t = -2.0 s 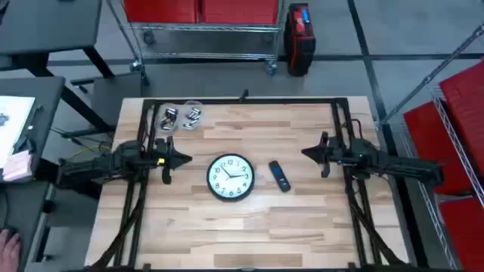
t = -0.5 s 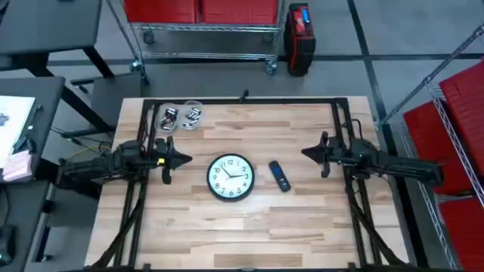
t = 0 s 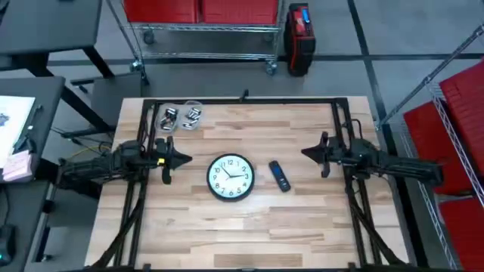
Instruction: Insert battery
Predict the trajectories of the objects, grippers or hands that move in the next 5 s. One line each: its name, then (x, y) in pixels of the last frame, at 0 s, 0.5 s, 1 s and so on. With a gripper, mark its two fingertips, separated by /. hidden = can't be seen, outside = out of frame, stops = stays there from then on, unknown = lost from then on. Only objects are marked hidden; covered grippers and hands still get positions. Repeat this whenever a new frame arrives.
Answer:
left gripper: (192, 159)/(192, 158) (192, 159)/(192, 158) (192, 159)/(192, 158) (192, 159)/(192, 158) (194, 156)/(194, 155) (198, 148)/(198, 147) (203, 141)/(203, 139) (207, 148)/(208, 146) (212, 159)/(213, 157) (219, 167)/(220, 166) (214, 168)/(215, 167)

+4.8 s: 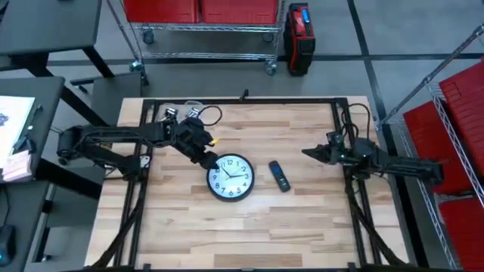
black remote control: (280, 176) (280, 176) (280, 176) (278, 177) (278, 178) (279, 179) (280, 179) (286, 178) (298, 177) stops
left gripper: (218, 168)/(219, 167) (208, 168)/(209, 166) (205, 173)/(206, 172) (204, 179)/(206, 177) (211, 181)/(212, 180) (216, 183)/(217, 181) stops
right gripper: (302, 152)/(302, 150) (284, 166)/(284, 164) (258, 175)/(260, 167) (250, 185)/(252, 176) (248, 182)/(249, 173) (250, 182)/(250, 173) (258, 182)/(257, 173) (264, 181)/(263, 172) (263, 180)/(262, 171) (254, 185)/(253, 176) (252, 189)/(252, 181)

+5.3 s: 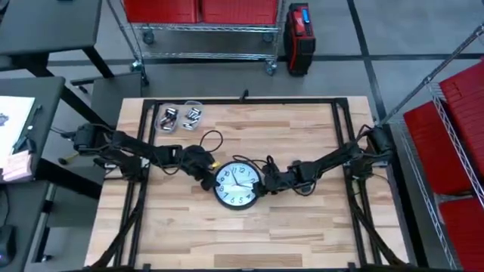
round black wall clock: (237, 185) (237, 187) (236, 188) (234, 188) (232, 190) (240, 208) (240, 216) (240, 220) stops
left gripper: (219, 185)/(220, 184) (219, 186)/(220, 184) (218, 186)/(219, 184) (218, 187)/(219, 185) (215, 192)/(217, 191) (223, 189)/(224, 183) (225, 188)/(225, 181) (223, 191)/(223, 185) (216, 208)/(220, 204) (219, 237)/(223, 231) (215, 240)/(219, 235)
right gripper: (253, 192)/(253, 184) (253, 193)/(253, 184) (250, 197)/(253, 188) (246, 199)/(252, 193) (246, 196)/(253, 192) (243, 191)/(250, 189) (248, 198)/(254, 195) (256, 205)/(260, 201) (268, 206)/(271, 198) (273, 210)/(276, 202) (266, 212)/(270, 204)

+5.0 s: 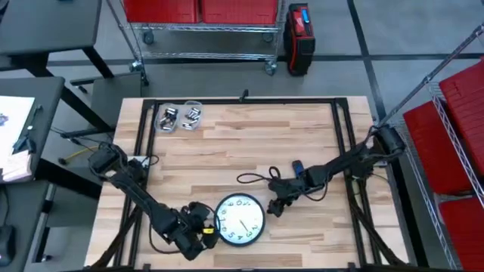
round black wall clock: (240, 220) (240, 219) (238, 218) (234, 218) (232, 218) (231, 220) (230, 222) (230, 222) (232, 220) stops
left gripper: (215, 240)/(219, 235) (217, 237)/(222, 233) (215, 233)/(220, 229) (209, 227)/(215, 223) stops
right gripper: (266, 212)/(270, 204) (265, 212)/(268, 205) (262, 212)/(267, 205) (260, 213)/(265, 203) (254, 216)/(257, 205) (245, 220)/(249, 207) (245, 226)/(248, 213) (248, 227)/(251, 215) (249, 223)/(250, 211) (251, 218)/(250, 206) (247, 218)/(247, 205)

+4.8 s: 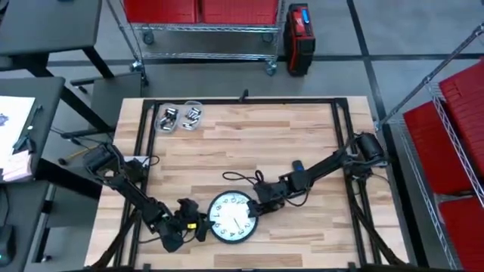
round black wall clock: (233, 217) (232, 217) (231, 215) (226, 208) (218, 201) (215, 198) (214, 197) (213, 192) (217, 189) (220, 189) (229, 188)
left gripper: (211, 226)/(216, 223) (212, 225)/(216, 221) (215, 223)/(217, 219) (221, 222)/(215, 213) (223, 217)/(218, 209) (224, 214)/(219, 207) (224, 212)/(220, 207) (225, 209)/(221, 204) (225, 207)/(222, 202) (225, 206)/(222, 202) (229, 213)/(222, 206)
right gripper: (248, 216)/(247, 203) (245, 220)/(247, 207) (247, 217)/(248, 207) (240, 204)/(242, 197) (236, 206)/(235, 197) (233, 208)/(232, 196) (231, 209)/(229, 195) (224, 208)/(222, 194) (221, 205)/(218, 195) (221, 203)/(219, 197) (224, 201)/(222, 196)

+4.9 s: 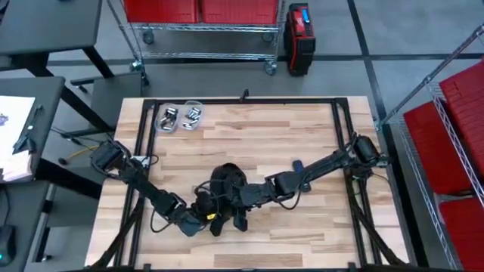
round black wall clock: (228, 189) (232, 185) (249, 174) (254, 170) stops
left gripper: (230, 211)/(223, 204) (223, 221)/(216, 212) (204, 216)/(197, 208) (199, 214)/(192, 207) (202, 192)/(196, 185) (196, 145)/(191, 138) (186, 120)/(182, 114) (182, 118)/(176, 113) (178, 119)/(172, 115) (174, 121)/(168, 116) (174, 122)/(168, 118)
right gripper: (222, 202)/(221, 197) (230, 198)/(229, 193) (245, 191)/(245, 186) (248, 189)/(248, 182) (259, 166)/(254, 155) (273, 116)/(271, 103) (276, 90)/(279, 78) (275, 90)/(278, 79) (276, 92)/(279, 82) stops

